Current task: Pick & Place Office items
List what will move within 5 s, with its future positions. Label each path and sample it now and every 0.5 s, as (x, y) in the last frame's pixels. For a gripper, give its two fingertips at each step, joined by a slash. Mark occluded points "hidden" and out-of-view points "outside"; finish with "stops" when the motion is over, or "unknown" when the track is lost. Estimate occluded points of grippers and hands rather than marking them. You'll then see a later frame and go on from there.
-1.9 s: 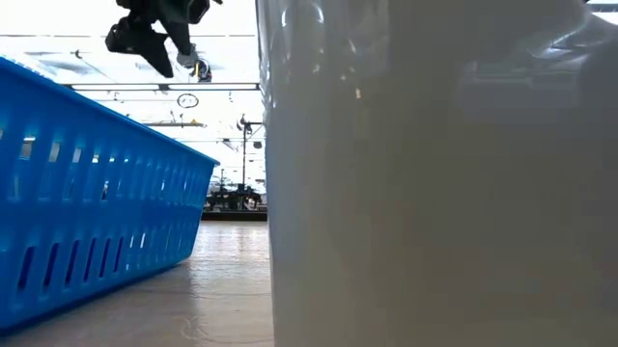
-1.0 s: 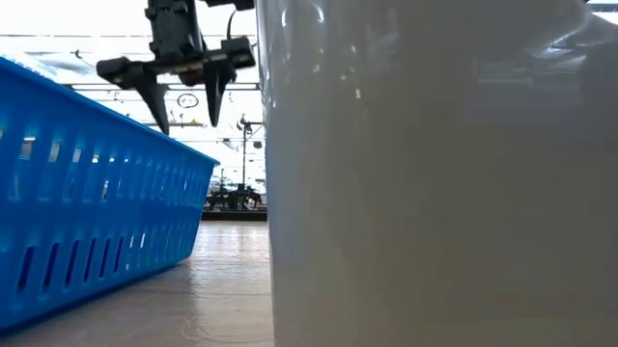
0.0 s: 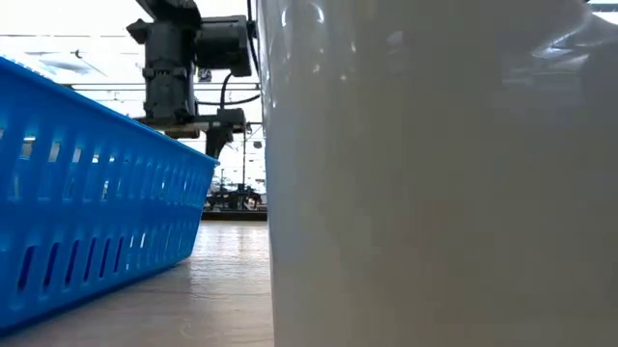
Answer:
red box: hidden hidden hidden hidden (205, 211) (221, 168) (241, 114) (261, 60) (265, 18) hidden hidden
left gripper: (139, 194)/(208, 191) (140, 213)/(198, 211) (141, 232)/(189, 230) (163, 229)/(207, 225) (186, 226)/(225, 219) (215, 181)/(244, 171) (245, 126)/(263, 111) (276, 71)/(282, 52) (290, 34)/(293, 16) (306, 29)/(308, 10) (325, 51)/(327, 31)

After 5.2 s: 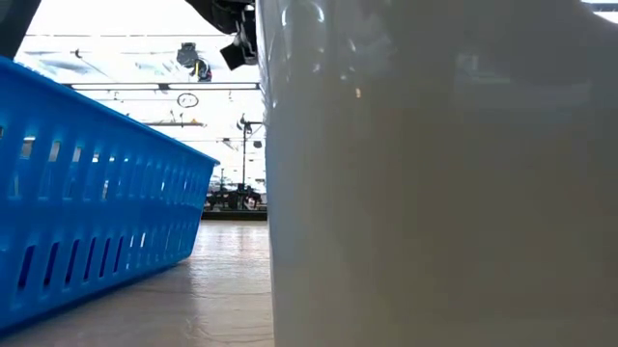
left gripper: (333, 63)/(335, 42) (348, 82)/(350, 62) (353, 85)/(355, 65) (353, 85)/(355, 65) (353, 86)/(355, 62) (351, 91)/(353, 48) (350, 96)/(351, 46) (314, 87)/(316, 34) (301, 96)/(303, 40) stops

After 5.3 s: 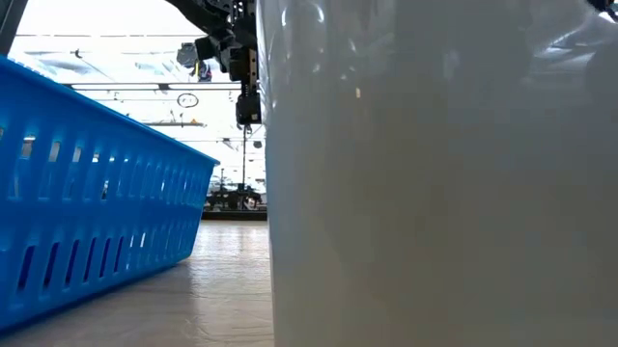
left gripper: (305, 100)/(307, 43) (305, 100)/(307, 43) (303, 95)/(303, 38) (295, 72)/(285, 14) outside outside outside (144, 59)/(214, 72) (147, 90)/(226, 103) (152, 128)/(241, 142) (127, 155)/(230, 164)

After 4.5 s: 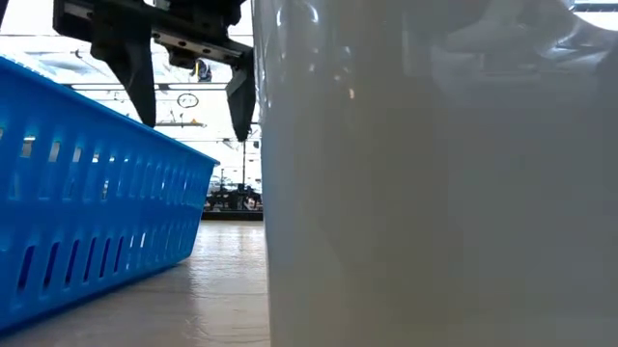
small translucent white item: hidden hidden hidden hidden hidden hidden hidden hidden hidden (196, 206) (215, 125)
left gripper: (152, 128)/(241, 142) (127, 155)/(230, 164) (108, 184)/(221, 186) (105, 212)/(216, 210) (100, 221)/(207, 222) (104, 230)/(206, 233) (130, 240)/(218, 237) (144, 242)/(205, 240) (161, 230)/(202, 227) (179, 218)/(199, 214) (200, 139)/(223, 137)

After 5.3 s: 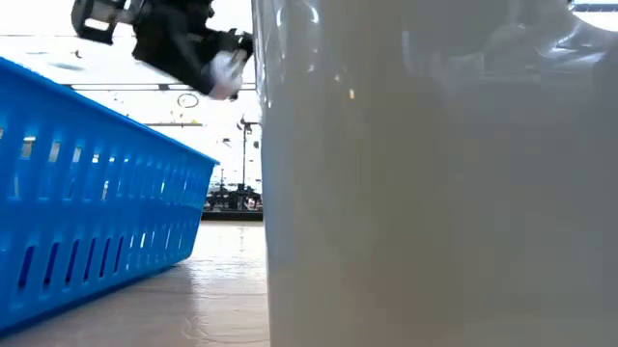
left gripper: (211, 93)/(236, 96) outside outside (298, 51)/(321, 57) (287, 48)/(328, 61) (285, 24)/(338, 43) outside (224, 65)/(251, 66) (120, 35)/(161, 41) (27, 32)/(98, 54) (0, 87)/(63, 106)

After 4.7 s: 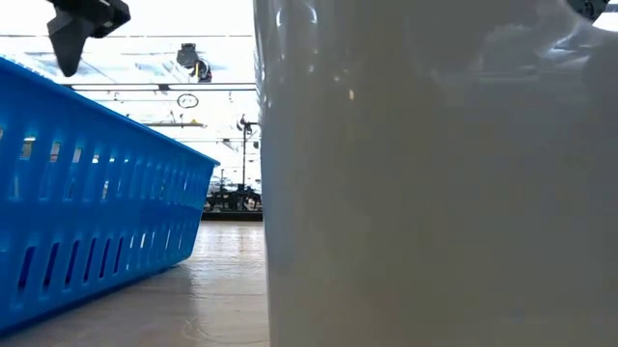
left gripper: (0, 53)/(69, 77) (0, 110)/(59, 125) (0, 156)/(52, 165) (0, 187)/(40, 193) (0, 216)/(18, 218) (0, 229)/(9, 229) (24, 193)/(36, 190) (83, 101)/(107, 97) outside outside outside

